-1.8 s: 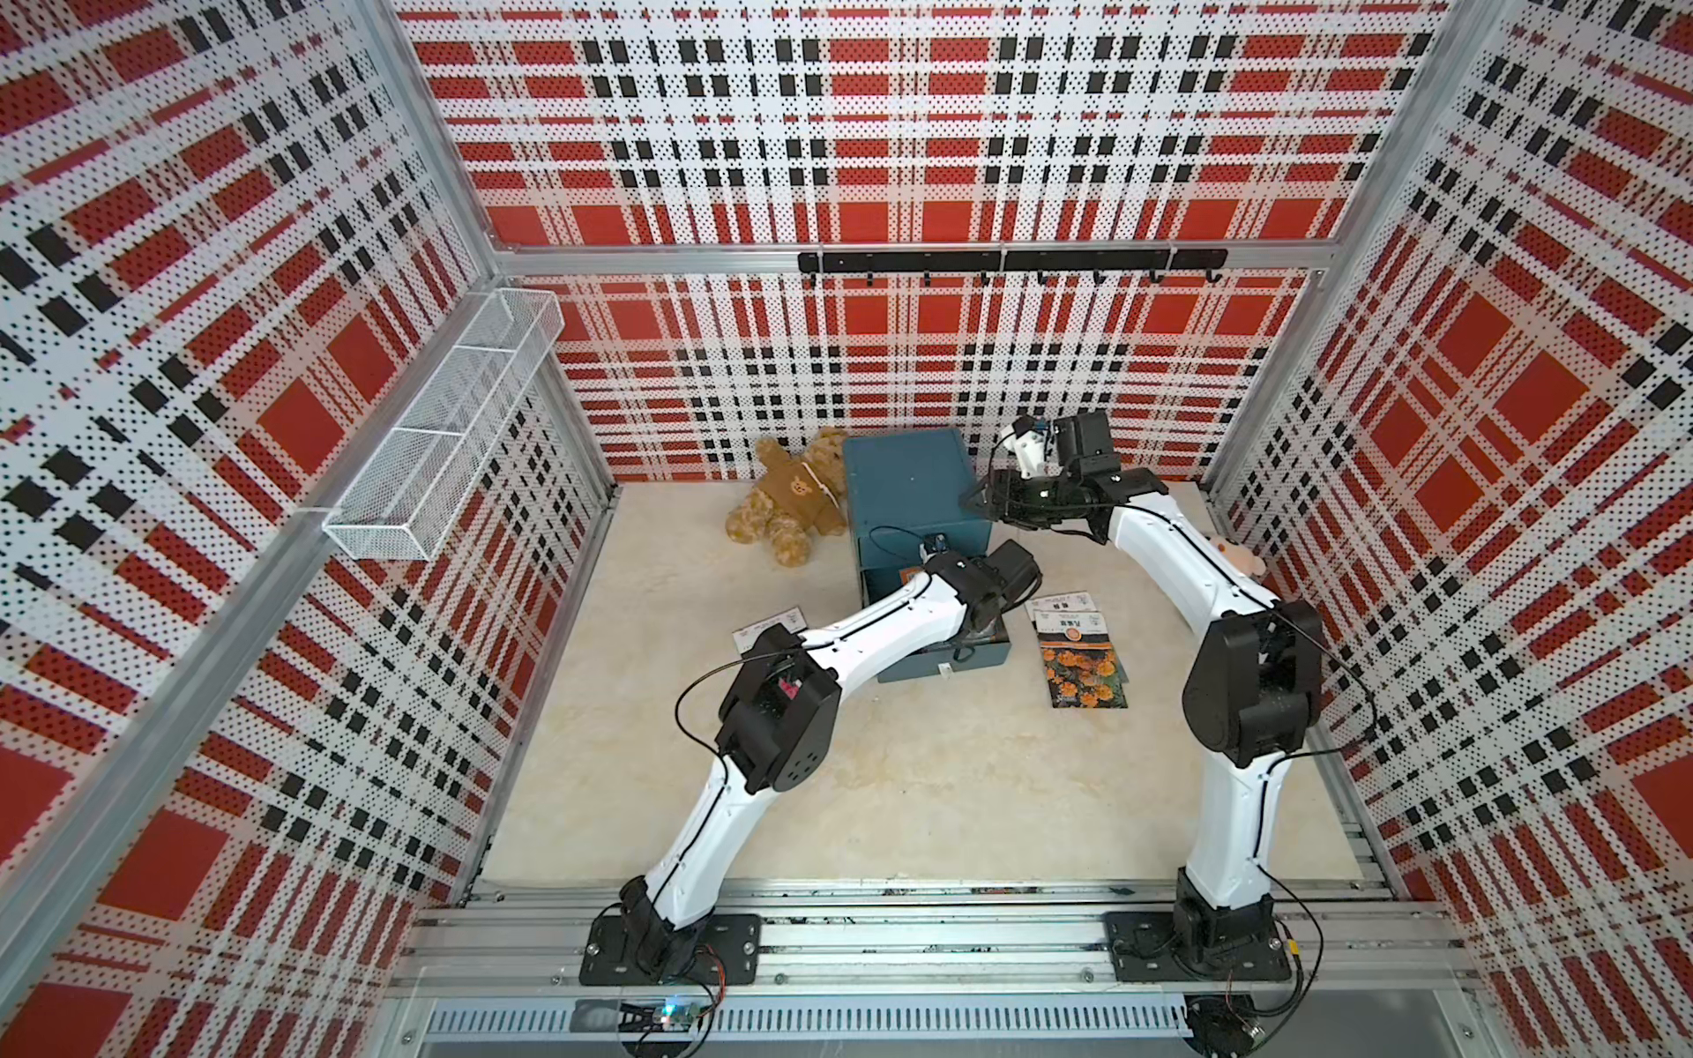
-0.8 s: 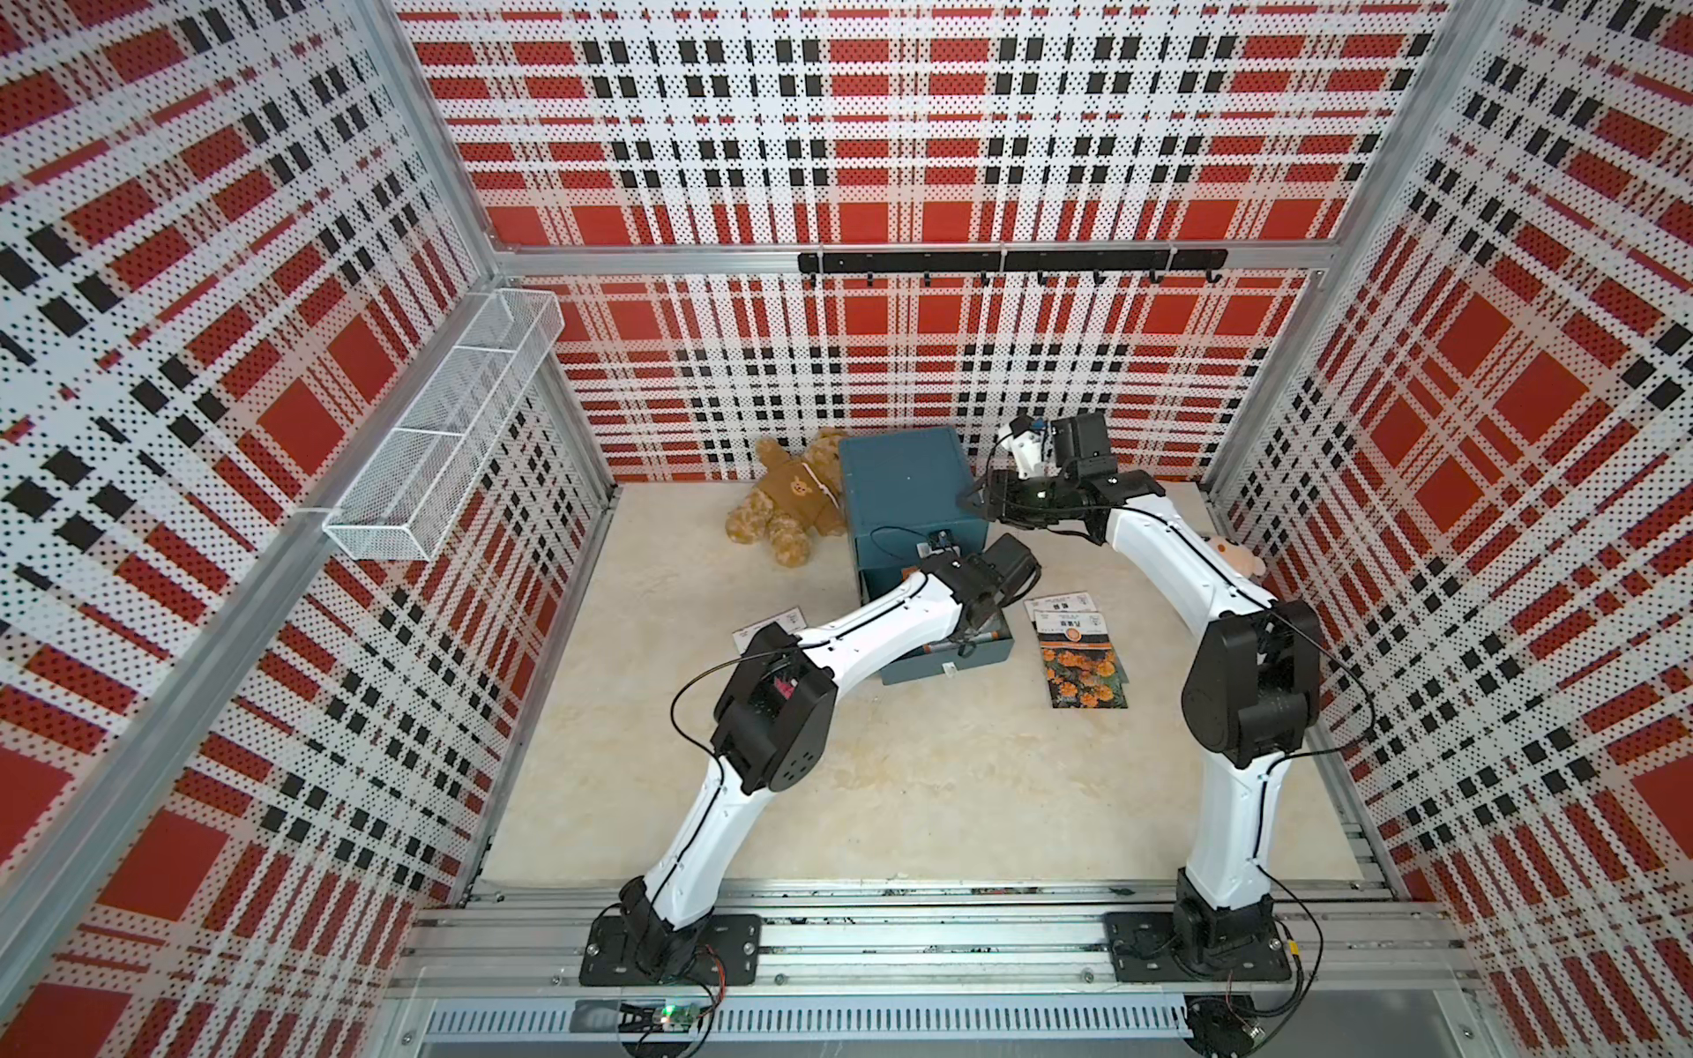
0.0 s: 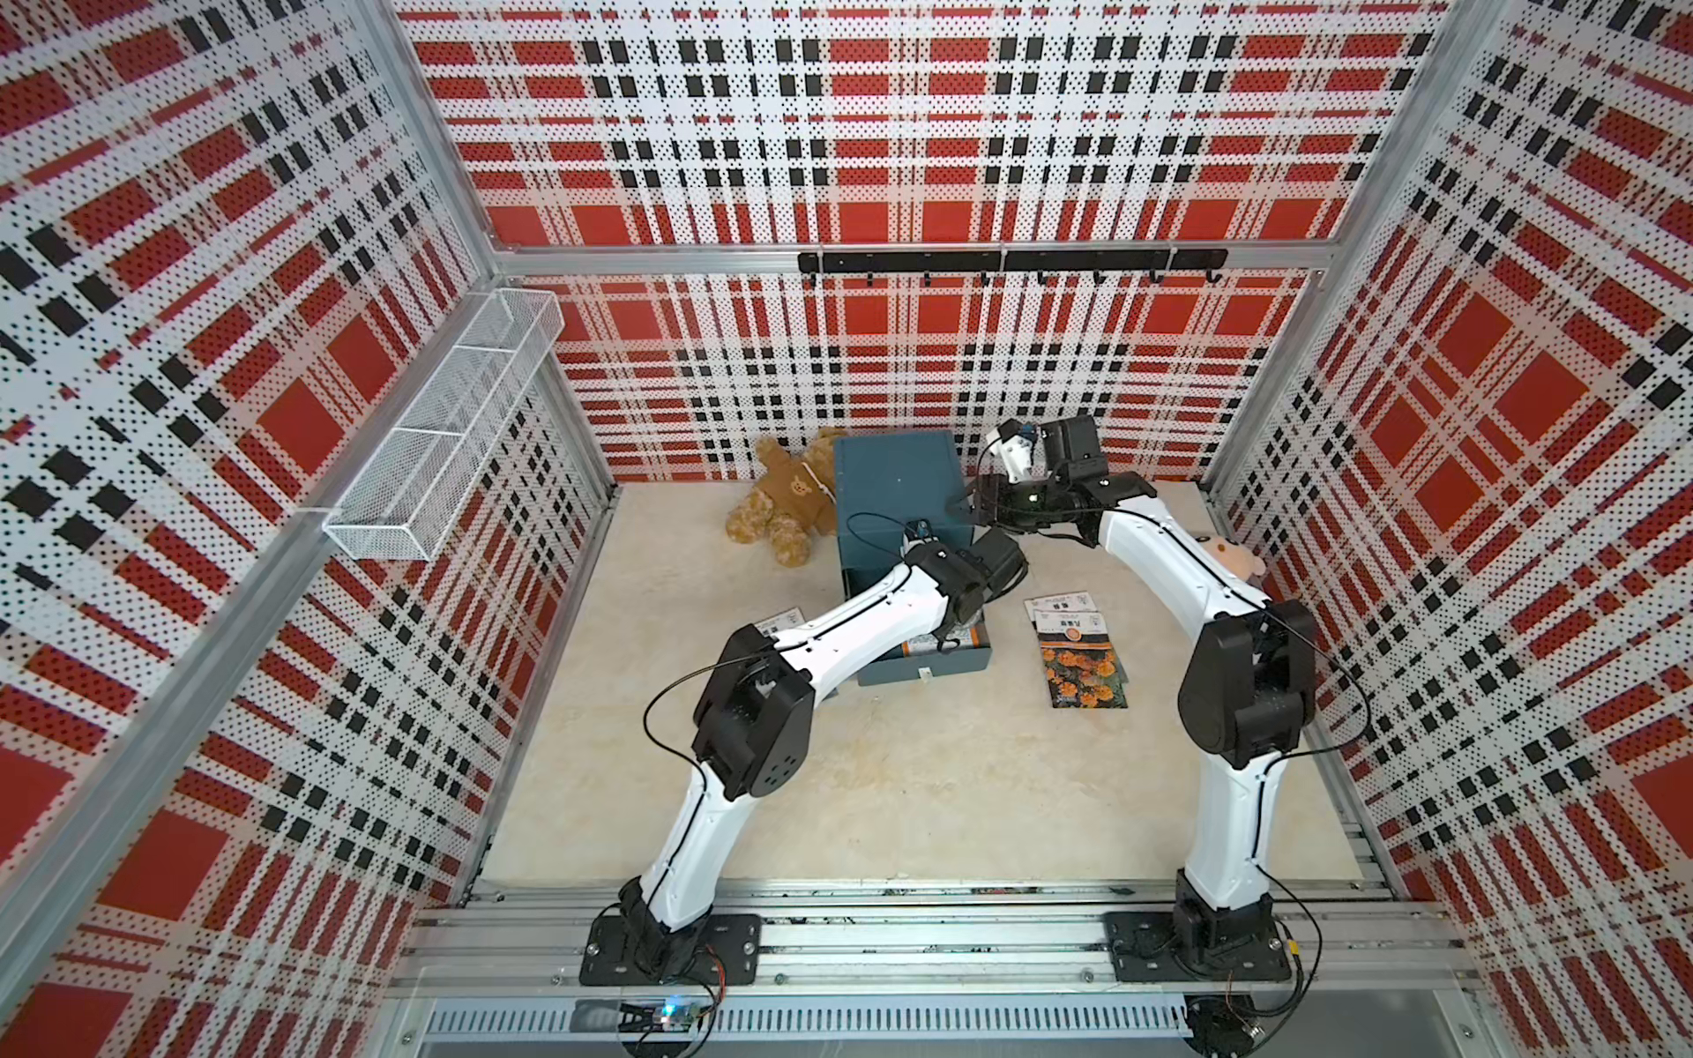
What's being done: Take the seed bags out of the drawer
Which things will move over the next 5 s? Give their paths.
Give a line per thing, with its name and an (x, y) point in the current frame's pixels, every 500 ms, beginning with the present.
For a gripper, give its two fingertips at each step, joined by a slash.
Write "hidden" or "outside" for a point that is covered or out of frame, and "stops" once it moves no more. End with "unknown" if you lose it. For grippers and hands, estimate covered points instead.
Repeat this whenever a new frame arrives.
orange-bordered white seed bag: (936, 622) (934, 622) (941, 617) (942, 614) (942, 609) (940, 606) (942, 606) (811, 624) (801, 672) (816, 667) (825, 664)
robot's left gripper: (888, 612)/(947, 601) (888, 629)/(950, 618) (903, 624)/(945, 616) (935, 610)/(938, 610) (931, 597)/(934, 596) (930, 596)/(933, 595) (933, 609)/(937, 608) (791, 624)/(794, 622) (781, 671)/(784, 669) (769, 675)/(803, 662) (726, 568)/(752, 544)
robot's right gripper: (946, 508)/(966, 514) (945, 509)/(965, 515) (944, 507)/(963, 513) (942, 506)/(962, 512) (942, 506)/(962, 512) (941, 507)/(961, 513) (942, 505)/(962, 513) (948, 501)/(970, 511) (985, 499)/(1008, 511) (1006, 554)/(1030, 565) (1027, 619)/(1045, 627)

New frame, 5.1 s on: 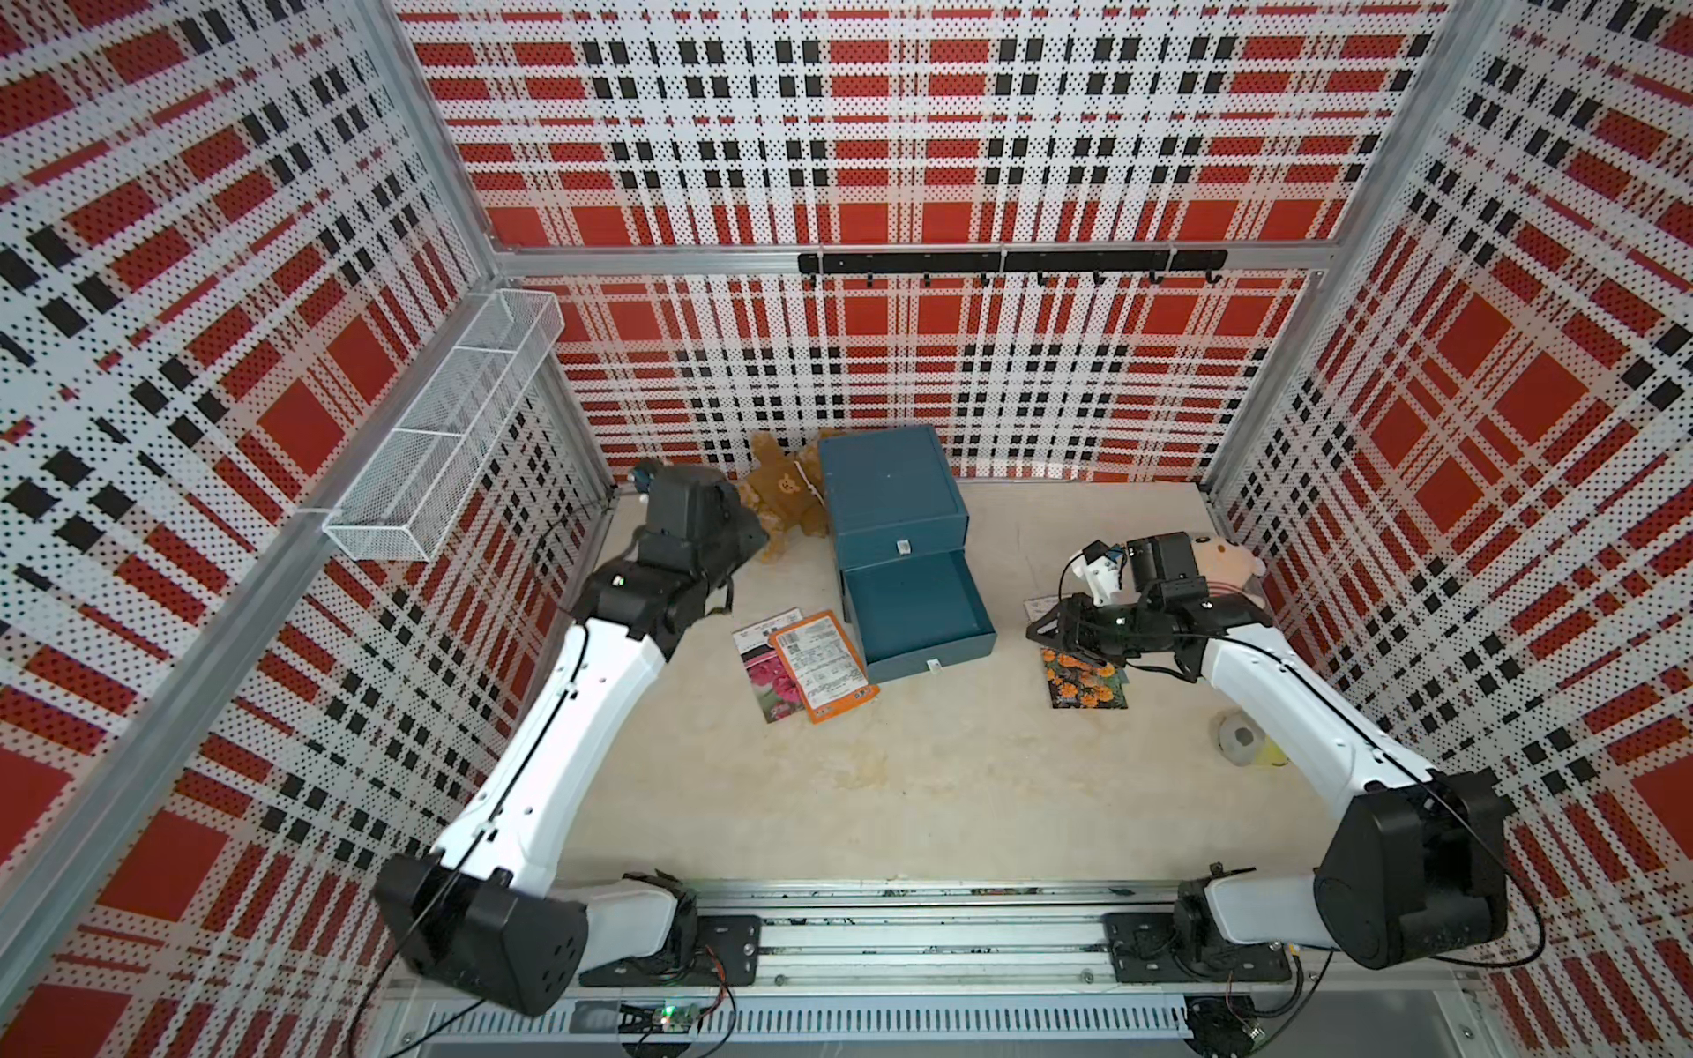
teal middle drawer: (918, 616) (918, 616) (917, 615) (913, 609) (900, 569) (892, 544) stops
robot's left gripper: (729, 535)/(755, 512) (825, 451)/(848, 435) (855, 475)/(879, 463) (866, 477)/(890, 466) (871, 480)/(895, 469) (874, 481)/(898, 471) (903, 490)/(927, 482) (926, 489)/(951, 480) (777, 442)/(794, 423) (796, 457)/(807, 439) (809, 447)/(817, 431)
robot's right gripper: (1028, 632)/(1043, 639) (1023, 676)/(1024, 677) (974, 653)/(976, 654) (946, 656)/(948, 657) (918, 620)/(919, 621) (900, 577)/(901, 578) (933, 558)/(934, 560) (958, 555)/(958, 556) (929, 572)/(930, 573) stops

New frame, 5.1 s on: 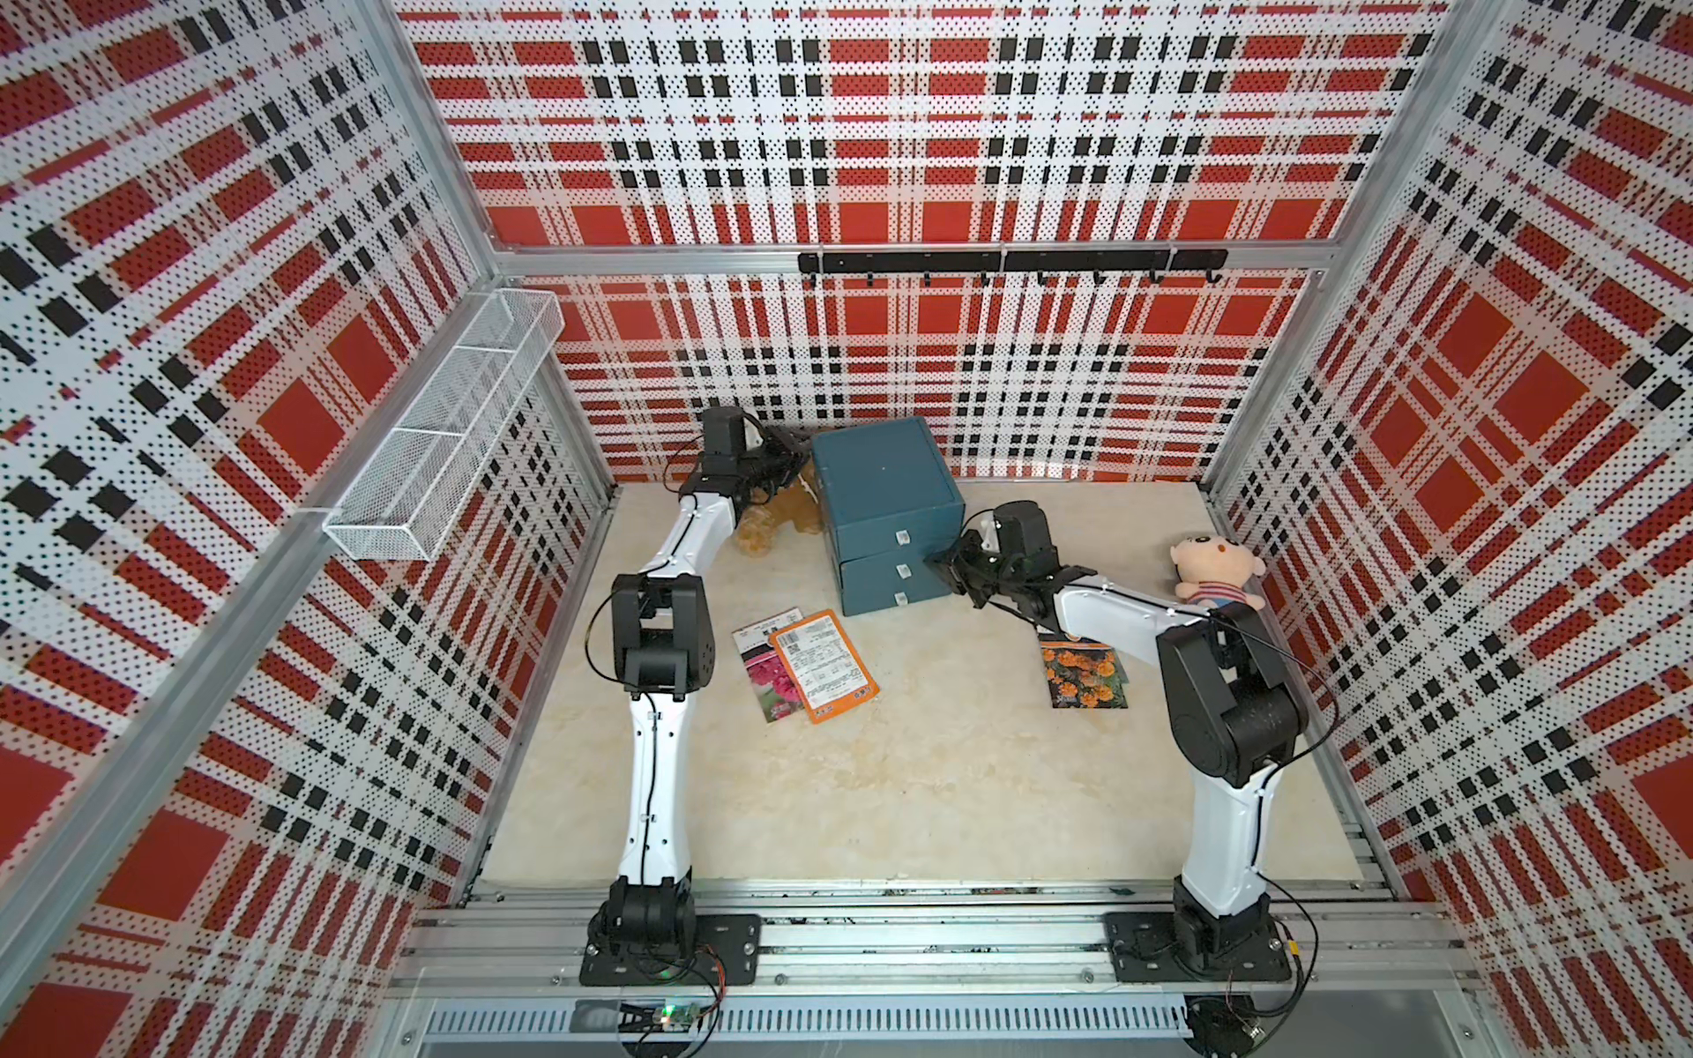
teal drawer cabinet: (886, 513) (889, 513) (906, 519) (915, 524) (922, 545) (944, 577) (947, 586) (940, 589) stops
teal middle drawer: (889, 537) (892, 532) (906, 535) (915, 540) (922, 561) (944, 596) (949, 605) (945, 607) stops
teal bottom drawer: (892, 561) (892, 561) (906, 564) (915, 569) (920, 590) (941, 627) (947, 637) (943, 636) (938, 640) stops
robot's left gripper: (810, 453)/(819, 436) (815, 474)/(824, 458) (833, 481)/(843, 466) (846, 512)/(856, 498) (854, 538)/(866, 525) (862, 589)/(875, 575) (866, 617)/(881, 603) (859, 630)/(879, 613) (815, 565)/(837, 545) (881, 518)/(906, 507) (899, 525)/(923, 517)
robot's right gripper: (927, 559)/(928, 561) (1009, 510)/(1010, 512) (977, 479)/(977, 481) (971, 494)/(972, 495) (983, 516)/(984, 518) (998, 546)/(999, 547) (1000, 552)/(1002, 553) (984, 536)/(986, 538) (1012, 554)/(1021, 565) (1032, 646)/(1048, 667) (955, 704)/(973, 727)

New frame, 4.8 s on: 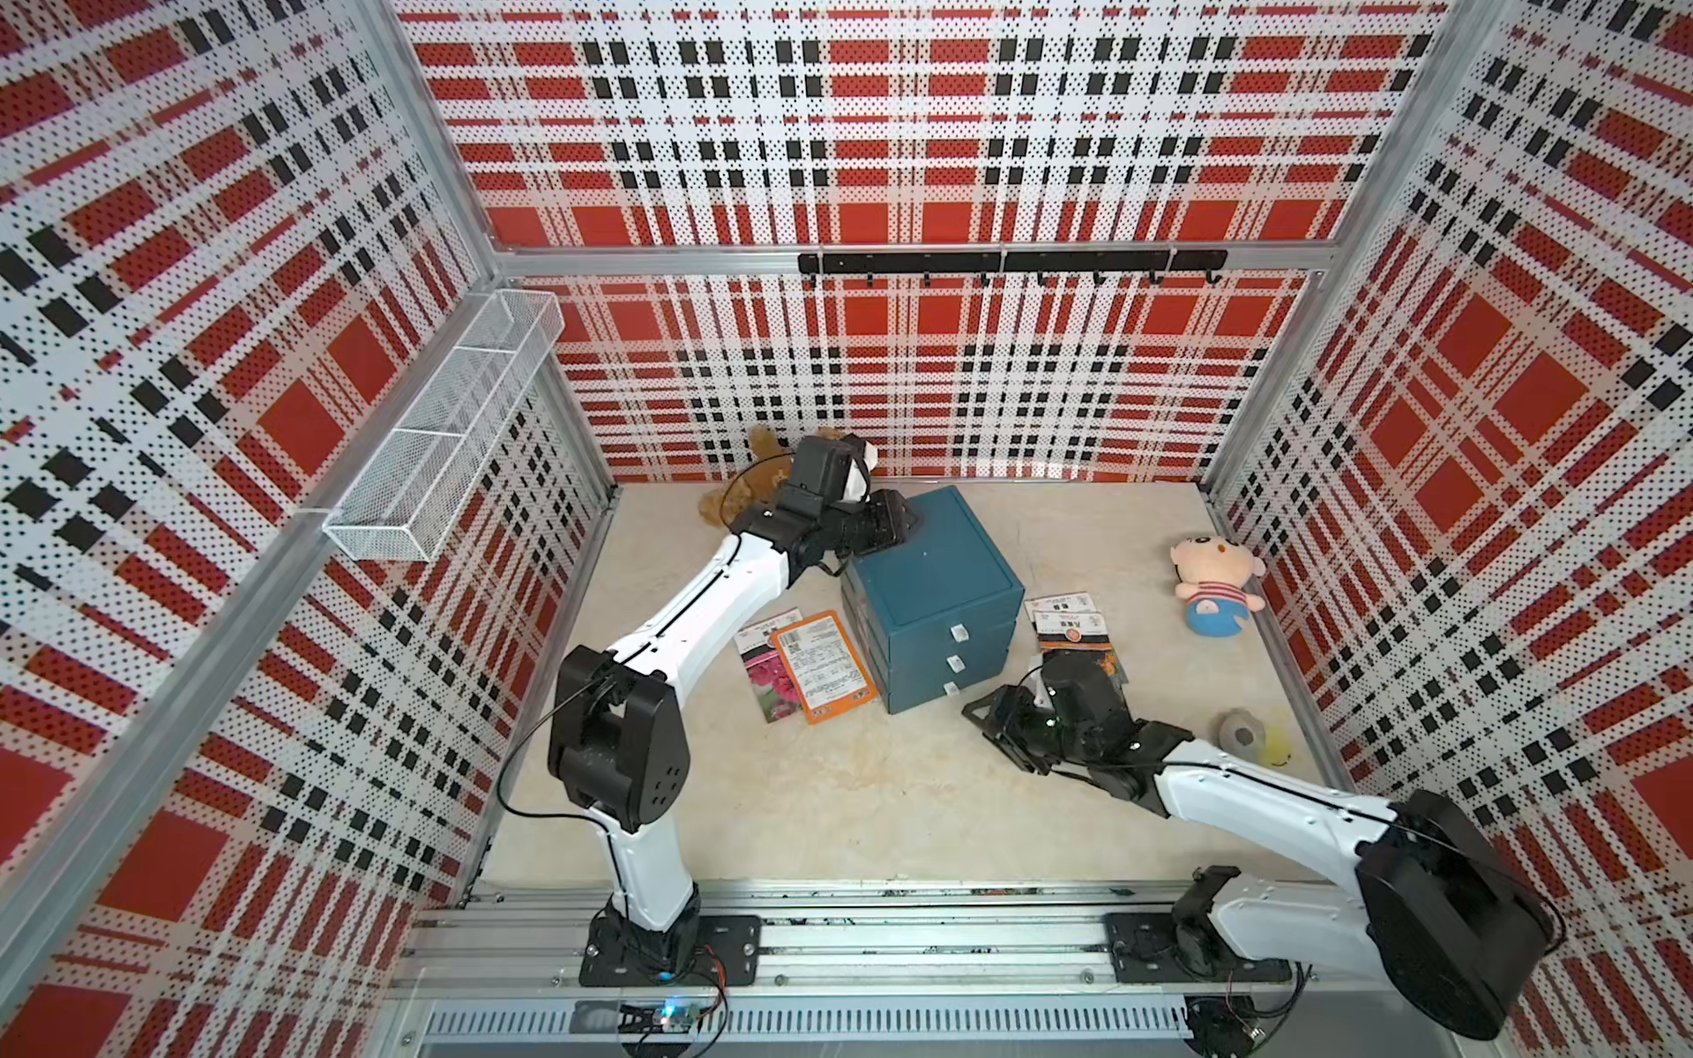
teal bottom drawer: (931, 645) (931, 645) (931, 645) (949, 679) (968, 714) stops
robot's right gripper: (967, 708)/(987, 729) (946, 686)/(958, 708) (949, 685)/(950, 686) (977, 718)/(978, 720) (1005, 756)/(1014, 773) (1028, 702)/(1057, 723) (971, 701)/(1017, 699) (964, 713)/(1011, 707) (960, 718)/(1005, 714) (973, 713)/(974, 713) (970, 686)/(977, 688)

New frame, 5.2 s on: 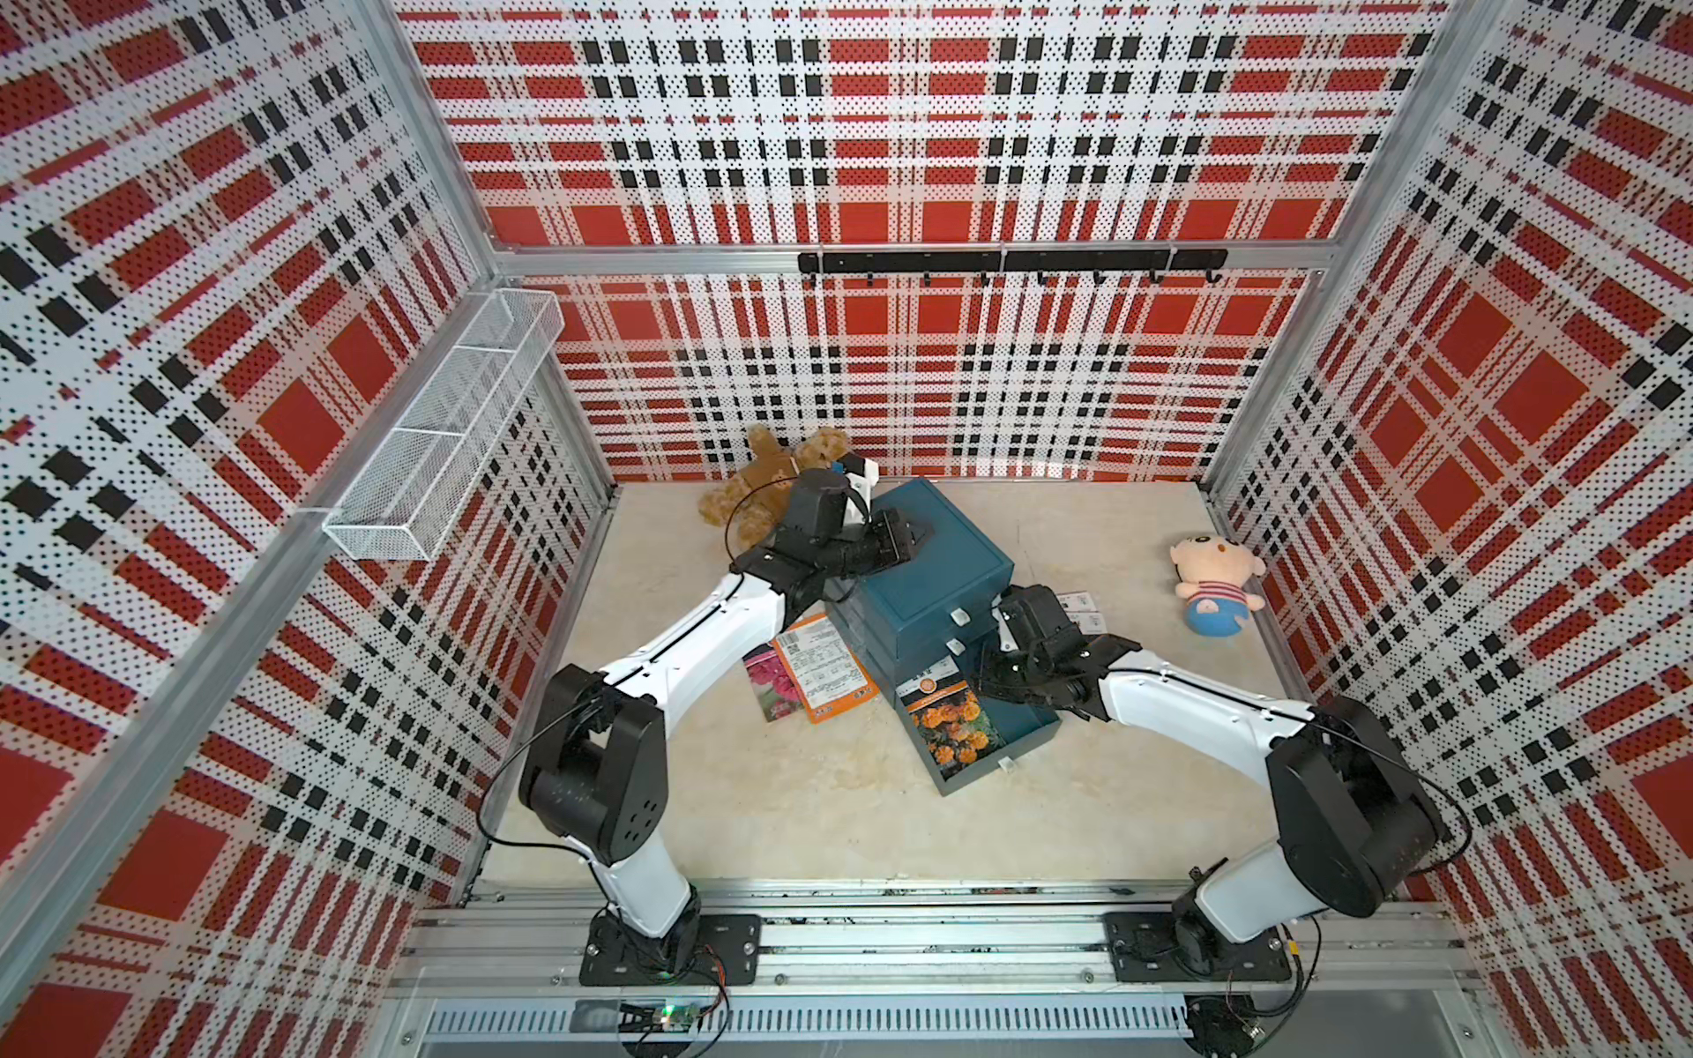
marigold-print seed bag: (950, 717) (950, 717) (950, 712) (950, 709) (959, 701) (983, 695) (1027, 682) (1088, 649) stops
robot's right gripper: (965, 676)/(978, 678) (957, 708)/(996, 709) (953, 704)/(979, 707) (958, 700)/(960, 701) (975, 683)/(978, 684) (1013, 683)/(1015, 684) (1038, 690)/(1040, 691) (1127, 638)/(1129, 640) (1125, 631)/(1133, 635) (1135, 637)/(1151, 644) (1111, 675)/(1132, 688)

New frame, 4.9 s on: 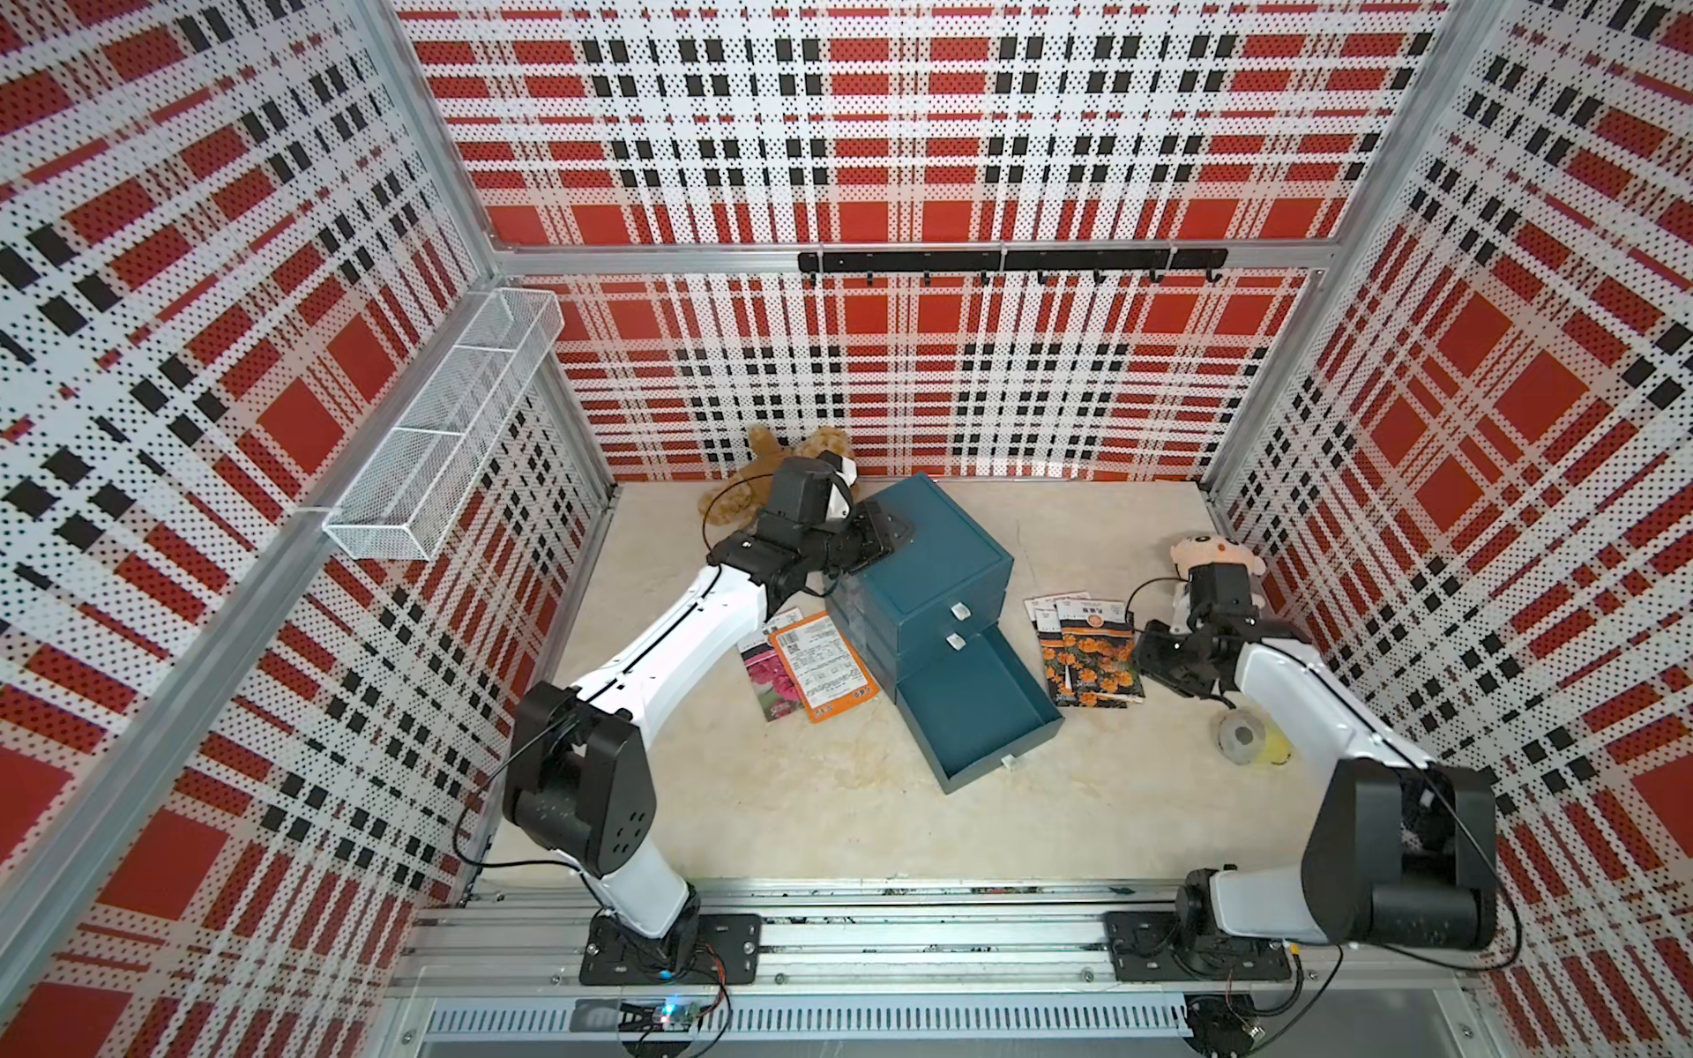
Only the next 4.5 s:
teal bottom drawer: (976, 709) (976, 709) (976, 707) (958, 680) (926, 640) (913, 624) stops
robot's left gripper: (890, 538)/(912, 525) (916, 527)/(939, 517) (929, 530)/(951, 522) (928, 539)/(948, 532) (929, 540)/(949, 534) (927, 536)/(948, 529) (842, 523)/(875, 514) (668, 613)/(727, 592) (618, 684)/(680, 655) (619, 652)/(687, 625)
robot's right gripper: (1128, 659)/(1151, 671) (1071, 736)/(1083, 745) (1043, 758)/(1050, 764) (1013, 701)/(1019, 707) (957, 658)/(960, 662) (963, 647)/(967, 654) (1061, 572)/(1100, 588) (1145, 574)/(1225, 595) (1136, 655)/(1208, 668) (1108, 624)/(1175, 628)

